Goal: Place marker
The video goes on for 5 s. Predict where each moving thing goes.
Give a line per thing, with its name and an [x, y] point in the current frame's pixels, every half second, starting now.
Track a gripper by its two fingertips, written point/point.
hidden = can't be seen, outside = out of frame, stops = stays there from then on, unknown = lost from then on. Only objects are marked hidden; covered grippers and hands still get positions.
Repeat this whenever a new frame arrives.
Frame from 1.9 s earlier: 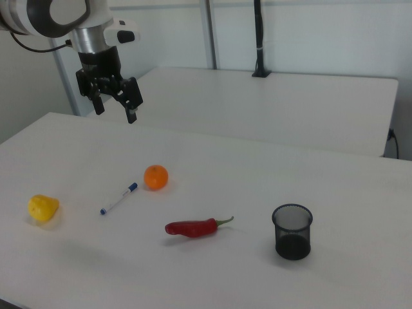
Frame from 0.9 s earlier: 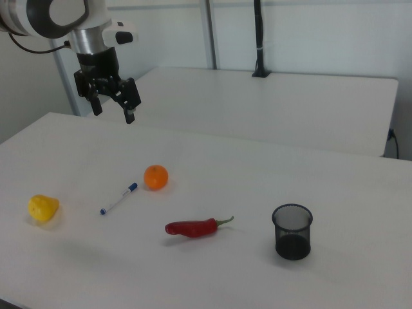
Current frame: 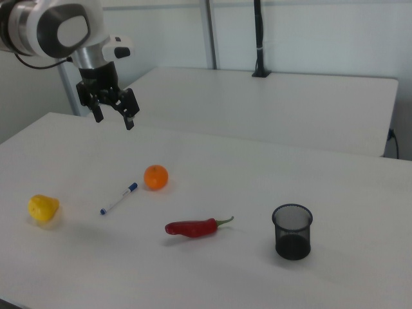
white marker with blue cap: [119, 198] [119, 198] [119, 198] [119, 198] [119, 198] [120, 199] [121, 199] [119, 184] [116, 165] [113, 146] [135, 139]
gripper: [131, 128]/[103, 122] [131, 149]/[108, 144] [137, 166]/[117, 161] [136, 178]/[117, 173] [137, 190]/[120, 185] [137, 194]/[125, 192] [133, 194]/[130, 193] [135, 186]/[131, 185] [134, 157]/[131, 155] [128, 142]/[124, 140] [142, 127]/[137, 125]

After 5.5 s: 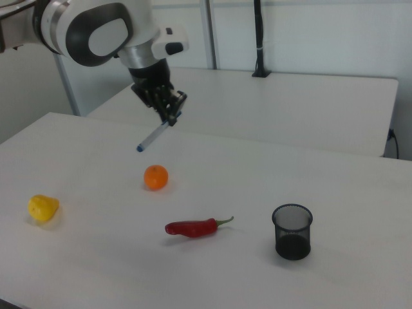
white marker with blue cap: [159, 131] [212, 136] [254, 146] [274, 169] [293, 192] [302, 205] [298, 212] [295, 227] stops
gripper: [175, 123]/[170, 122] [224, 114]/[218, 112] [279, 136]/[273, 134] [309, 168]/[304, 166] [318, 182]/[313, 180] [314, 195]/[309, 193] [314, 195]/[305, 192] [318, 196]/[298, 188] [310, 190]/[282, 178] [278, 167]/[249, 153] [221, 135]/[198, 117]

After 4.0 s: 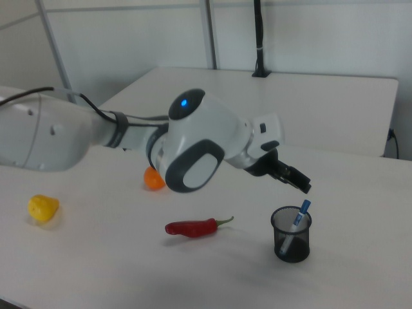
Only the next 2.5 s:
gripper: [309, 189]/[281, 177] [276, 166]/[248, 151] [219, 134]/[196, 116] [153, 115]/[130, 100] [133, 118]/[106, 109] [140, 125]/[110, 121]

